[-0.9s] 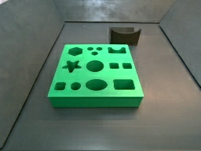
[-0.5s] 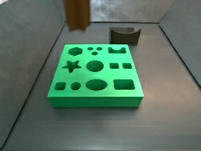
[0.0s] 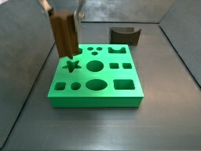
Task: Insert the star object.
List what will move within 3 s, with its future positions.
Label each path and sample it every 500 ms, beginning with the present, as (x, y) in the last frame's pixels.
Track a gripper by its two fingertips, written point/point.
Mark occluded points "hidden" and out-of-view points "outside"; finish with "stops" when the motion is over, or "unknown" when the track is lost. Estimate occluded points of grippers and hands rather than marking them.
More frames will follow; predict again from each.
brown star peg: (65, 34) (69, 51) (72, 52) (70, 53) (71, 53) (78, 53) (84, 52)
green shape-sorter board: (96, 74) (96, 74) (96, 74) (95, 74) (96, 74) (103, 71) (109, 69)
robot gripper: (53, 28)/(78, 30) (60, 46)/(80, 49) (62, 49)/(83, 51) (61, 51)/(80, 53) (63, 53)/(81, 56) (70, 56)/(88, 58) (77, 59)/(94, 61)

